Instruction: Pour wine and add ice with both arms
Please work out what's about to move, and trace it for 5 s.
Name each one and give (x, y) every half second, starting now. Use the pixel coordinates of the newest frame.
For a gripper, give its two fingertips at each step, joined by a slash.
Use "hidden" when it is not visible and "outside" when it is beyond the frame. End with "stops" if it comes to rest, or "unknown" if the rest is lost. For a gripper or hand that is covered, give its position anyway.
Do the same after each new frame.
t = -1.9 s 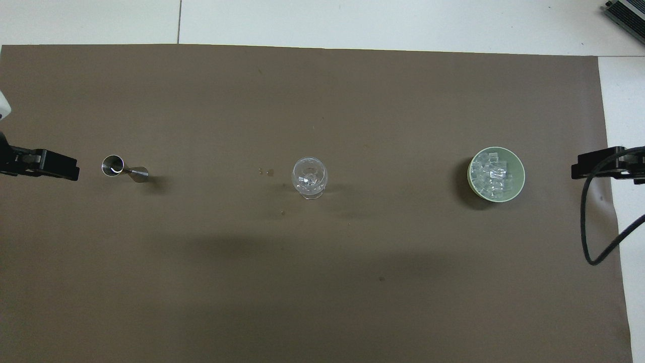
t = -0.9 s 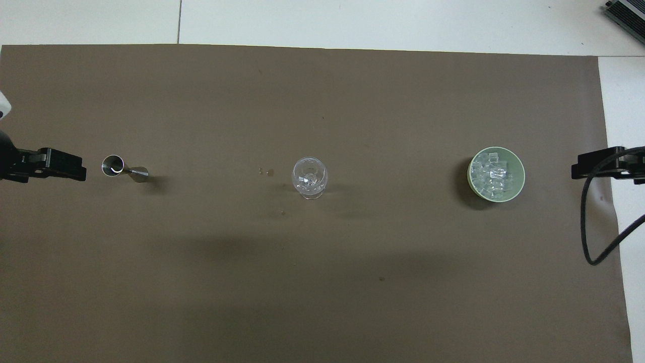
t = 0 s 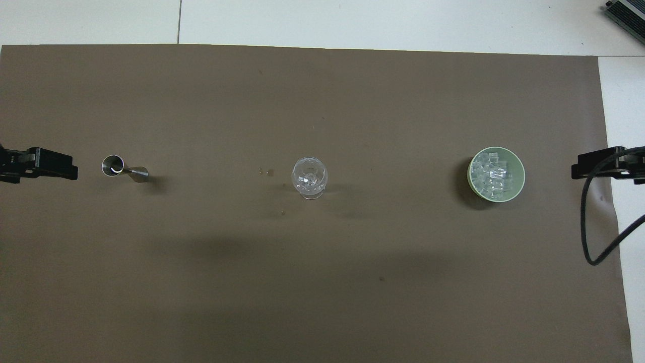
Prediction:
robot's left gripper: (73, 173)/(19, 177) (76, 169)/(26, 175) (52, 166)/(7, 181) (38, 158)/(2, 186) (32, 161)/(10, 200) (41, 160)/(28, 200) (47, 161)/(41, 203) (56, 164)/(56, 205) (68, 164)/(71, 203) (76, 161)/(79, 201) (79, 161)/(84, 200)
robot's right gripper: (636, 176)/(577, 171) (636, 176)/(577, 171) (630, 180)/(572, 175) (626, 189)/(569, 184) stops

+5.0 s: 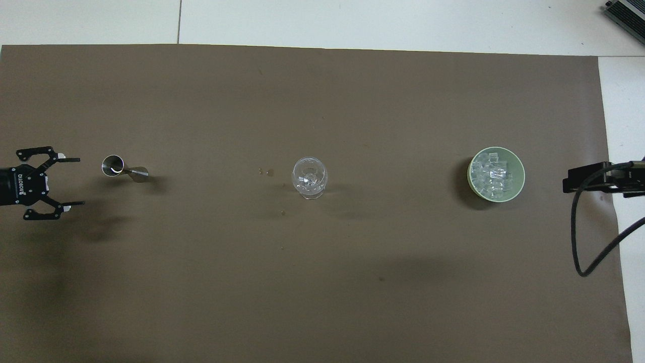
robot's left gripper: (79, 161)/(84, 200) (79, 161)/(83, 200) (84, 163)/(88, 202) (97, 165)/(102, 201) (106, 160)/(112, 195) (113, 157)/(120, 192) (120, 154)/(126, 189) (124, 153)/(130, 188) (127, 152)/(133, 186) (127, 154)/(133, 184) (130, 157)/(135, 181)

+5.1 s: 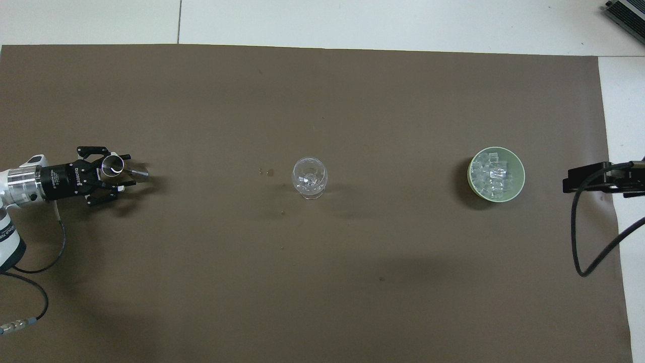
steel jigger: (126, 170) (126, 170) (126, 170) (126, 170) (126, 170) (126, 170) (128, 167) (136, 160) (156, 149) (186, 134) (209, 135)
robot's left gripper: (130, 157)/(135, 181) (132, 159)/(136, 179) (133, 161)/(136, 178) (132, 162)/(135, 178) (132, 165)/(135, 176) (133, 166)/(134, 175) (134, 164)/(135, 173) (142, 156)/(144, 164) (162, 144)/(163, 153) (190, 129)/(192, 138) (213, 131)/(216, 139)

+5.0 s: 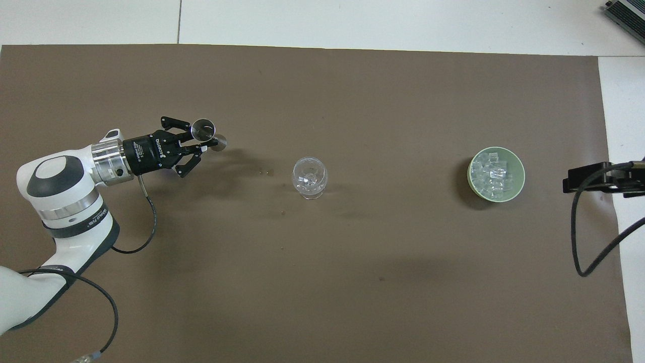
steel jigger: (210, 135) (226, 137) (244, 138) (257, 140) (267, 142) (273, 146) (278, 149) stops
robot's left gripper: (214, 131)/(216, 140) (230, 132)/(233, 141) (247, 134)/(251, 142) (258, 135)/(262, 144) (266, 137)/(271, 146) (267, 136)/(271, 145) (273, 140)/(278, 149) stops

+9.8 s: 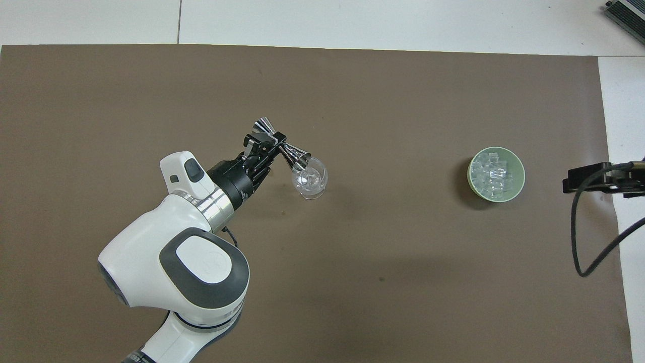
steel jigger: (281, 144) (283, 143) (284, 142) (285, 141) (287, 141) (291, 141) (292, 141) (265, 126) (203, 116) (129, 127) (104, 145)
robot's left gripper: (281, 134)/(280, 141) (283, 131)/(281, 138) (284, 131)/(282, 138) (285, 131)/(281, 138) (290, 131)/(286, 137) (292, 131)/(287, 136) (294, 132)/(290, 138) (277, 120)/(275, 128) (200, 101)/(202, 111) (124, 117)/(130, 127) (106, 138)/(112, 148)
robot's right gripper: (625, 190)/(568, 186) (625, 190)/(568, 186) (625, 190)/(568, 186) (625, 190)/(568, 186) (625, 190)/(568, 186) (625, 190)/(568, 186) (625, 190)/(568, 186) (625, 190)/(568, 186) (627, 190)/(571, 185) (627, 186)/(570, 183) (601, 173)/(551, 178)

